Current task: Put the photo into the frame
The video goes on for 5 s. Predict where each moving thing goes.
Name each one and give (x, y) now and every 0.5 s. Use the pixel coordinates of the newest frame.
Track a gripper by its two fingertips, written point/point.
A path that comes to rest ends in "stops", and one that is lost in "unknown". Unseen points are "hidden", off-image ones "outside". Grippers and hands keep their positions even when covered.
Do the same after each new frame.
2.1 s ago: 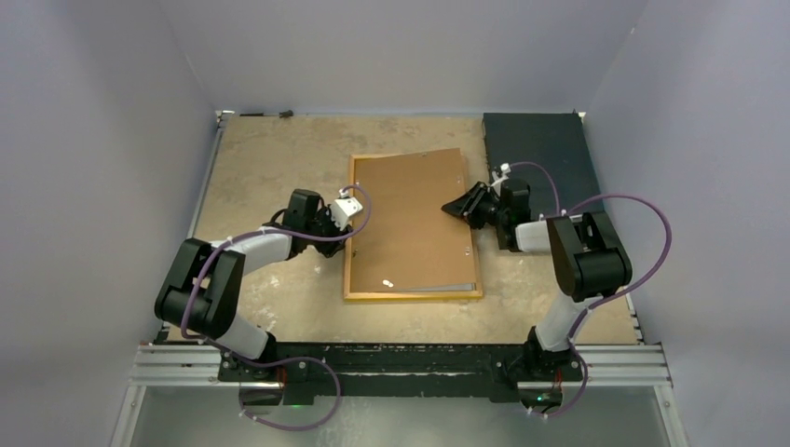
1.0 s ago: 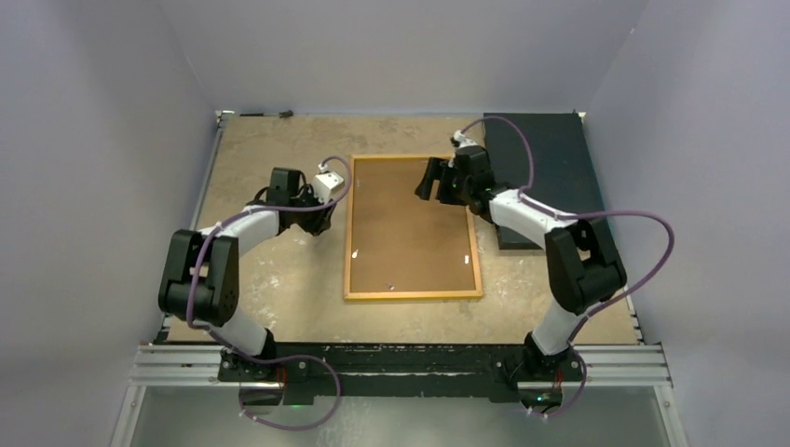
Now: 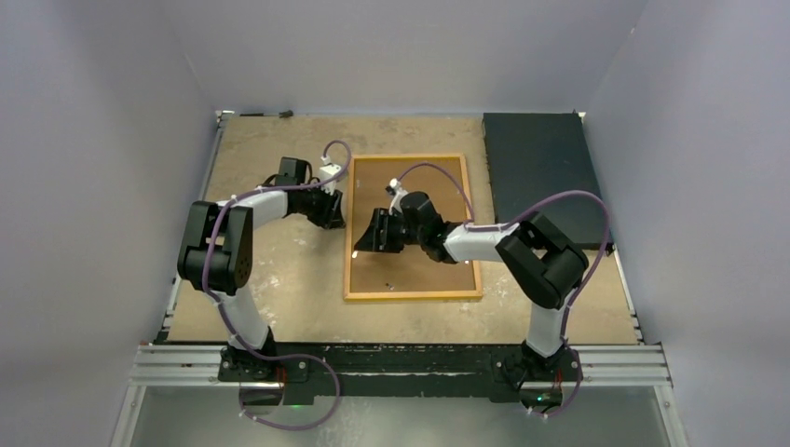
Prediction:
robot's left gripper: (338, 221)/(344, 224) (340, 225)/(345, 228) (342, 223)/(348, 226) (346, 226)/(349, 228) (347, 227)/(349, 228) (338, 202)/(344, 205) (346, 193)/(350, 194) (348, 193)/(351, 194) (348, 193)/(351, 194) (348, 193)/(350, 194) (336, 196)/(340, 197)
robot's right gripper: (356, 245)/(367, 246) (351, 257)/(362, 258) (349, 254)/(360, 254) (343, 253)/(354, 253) (340, 251)/(351, 252) (359, 184)/(375, 186) (354, 179)/(369, 183) (346, 176)/(360, 179) (344, 177)/(357, 179) (343, 180)/(354, 181) (347, 181)/(364, 183)

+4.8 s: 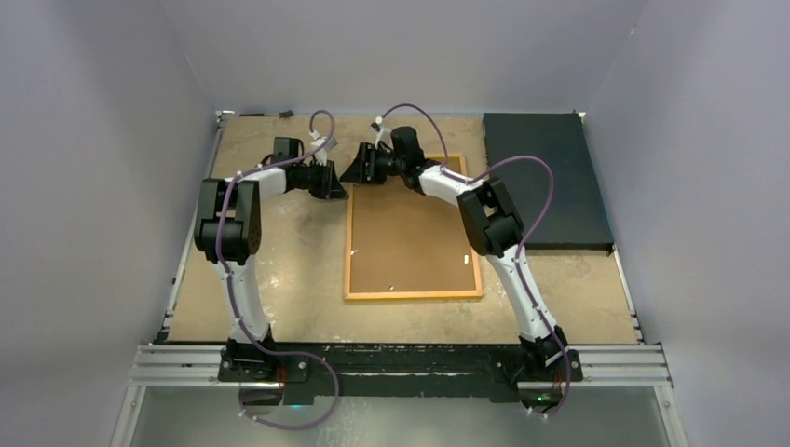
wooden picture frame: (411, 226) (411, 226) (411, 226) (400, 224) (392, 225) (391, 226) (389, 225) (385, 228) (388, 234) stops
brown backing board: (411, 226) (411, 226) (411, 226) (400, 224) (392, 225) (391, 226) (389, 225) (385, 228) (388, 234) stops
robot's left gripper: (345, 194)/(347, 195) (327, 214)/(332, 218) (335, 233)/(339, 240) (339, 242)/(342, 249) (335, 252)/(337, 260) (307, 171)/(314, 175) (317, 184)/(321, 186) (297, 218)/(299, 220) (292, 238)/(296, 241) (303, 239)/(306, 239) (305, 238)/(307, 239)
robot's right gripper: (341, 180)/(352, 181) (434, 132)/(460, 142) (443, 168)/(470, 179) (408, 153)/(433, 162) (370, 151)/(395, 155) (426, 209)/(453, 216) (436, 257)/(462, 267) (431, 223)/(460, 229) (402, 177)/(430, 180) (325, 203)/(345, 201) (310, 212)/(326, 209)

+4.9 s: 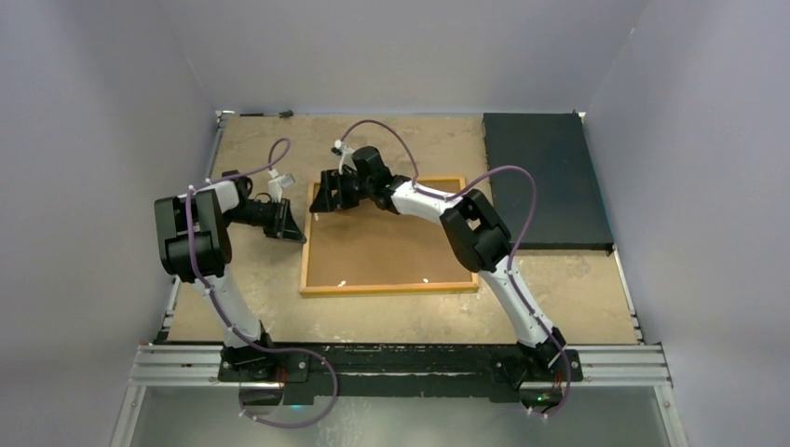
robot's left gripper: (305, 238)/(306, 239) (305, 239)/(306, 239) (305, 238)/(306, 239) (305, 238)/(306, 239) (305, 239)/(306, 239) (305, 238)/(306, 239) (305, 238)/(306, 239) (305, 238)/(306, 239) (305, 240)/(306, 240) (288, 236)/(289, 237) (302, 250)/(303, 251)
robot's right gripper: (311, 210)/(328, 206) (304, 218)/(320, 213) (302, 222)/(316, 218) (305, 222)/(319, 218) (316, 210)/(330, 206) (306, 217)/(320, 212) (303, 220)/(316, 215) (302, 221)/(313, 216) (301, 223)/(312, 218) (392, 168)/(420, 169) (443, 206)/(473, 213)

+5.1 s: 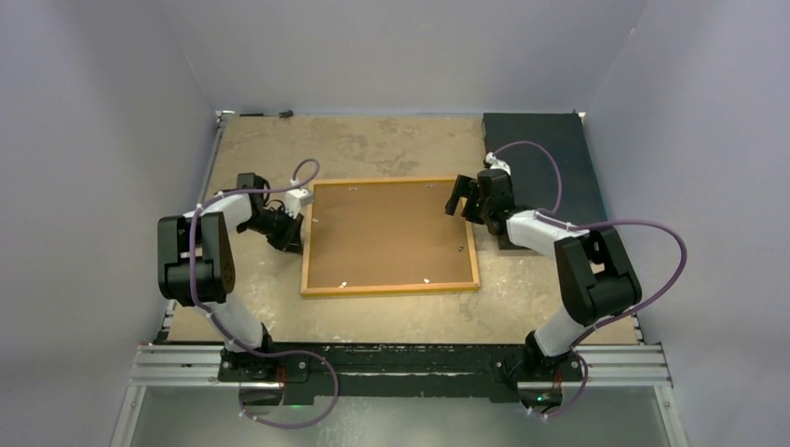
wooden picture frame: (390, 236) (381, 219) (377, 220) (377, 220) (378, 225) (381, 235) stops
brown backing board: (390, 236) (381, 219) (377, 220) (377, 220) (378, 225) (381, 235) stops
robot's left gripper: (302, 250)/(303, 251) (304, 258)/(305, 259) (305, 239)/(307, 243) (293, 191)/(297, 193) (298, 216)/(299, 218) (307, 255)/(308, 256) (299, 251)/(302, 254) (310, 257)/(312, 260) stops
robot's right gripper: (447, 206)/(476, 213) (413, 170)/(440, 175) (401, 152)/(429, 156) (414, 226)/(442, 230) (407, 242)/(432, 248) (418, 206)/(446, 210) (342, 261)/(366, 259) (315, 260)/(338, 259) (306, 257)/(328, 256) (303, 258)/(325, 257) (298, 257)/(320, 258)

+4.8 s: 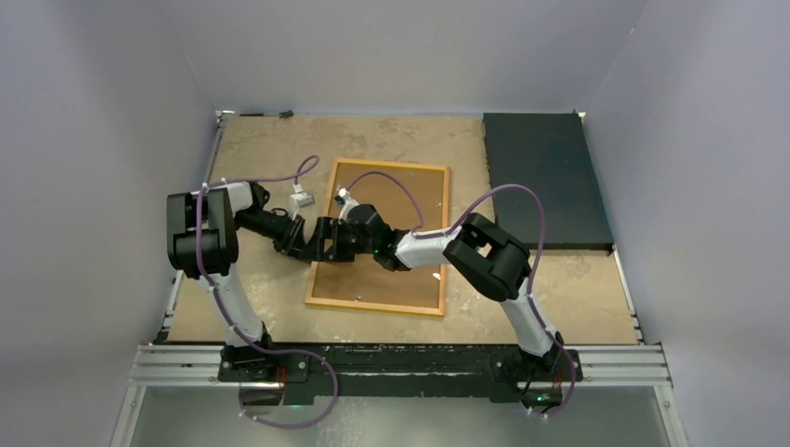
robot's left gripper: (312, 258)/(313, 259) (311, 257)/(312, 258) (311, 263)/(312, 266) (317, 264)/(318, 267) (314, 259)/(316, 262) (320, 220)/(326, 222) (330, 222)/(332, 223) (330, 223)/(332, 223) (330, 223)/(332, 224) (323, 230)/(325, 231) (325, 249)/(327, 253)
robot's right gripper: (300, 257)/(321, 257) (304, 257)/(326, 256) (417, 189)/(444, 197) (420, 198)/(447, 204) (421, 177)/(449, 183) (346, 181)/(372, 182) (327, 191)/(350, 193) (315, 194)/(336, 197) (314, 192)/(334, 197) (333, 191)/(353, 197) (422, 144)/(448, 153)

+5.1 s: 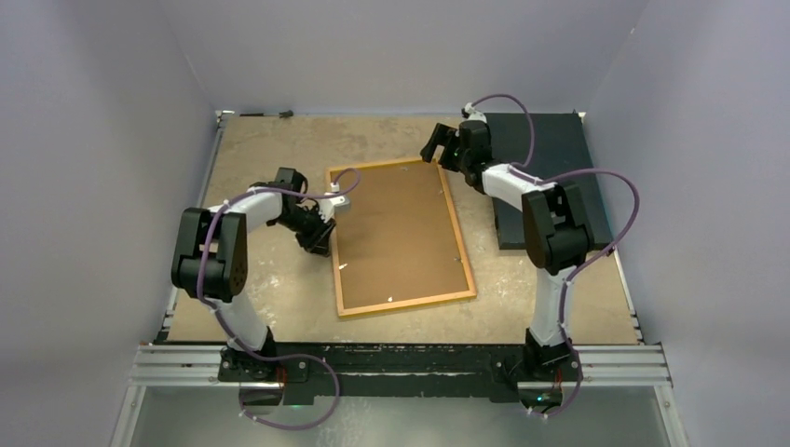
wooden picture frame: (395, 233) (394, 233) (389, 232) (388, 232) (387, 233) (389, 241) (394, 253) stops
brown backing board: (395, 233) (394, 233) (389, 232) (388, 232) (387, 233) (389, 241) (394, 253) stops
robot's left gripper: (326, 249)/(329, 254) (328, 250)/(331, 255) (334, 273)/(337, 279) (300, 183)/(307, 188) (312, 188)/(317, 190) (304, 222)/(307, 225) (299, 214)/(307, 217) (314, 221)/(317, 222) stops
robot's right gripper: (424, 152)/(451, 160) (412, 158)/(438, 165) (353, 154)/(378, 154) (398, 190)/(426, 191) (434, 267)/(461, 273) (440, 258)/(469, 262) (386, 211)/(413, 215) (327, 210)/(351, 212) (317, 206)/(340, 210) (310, 210)/(332, 215) (307, 207)/(330, 211)

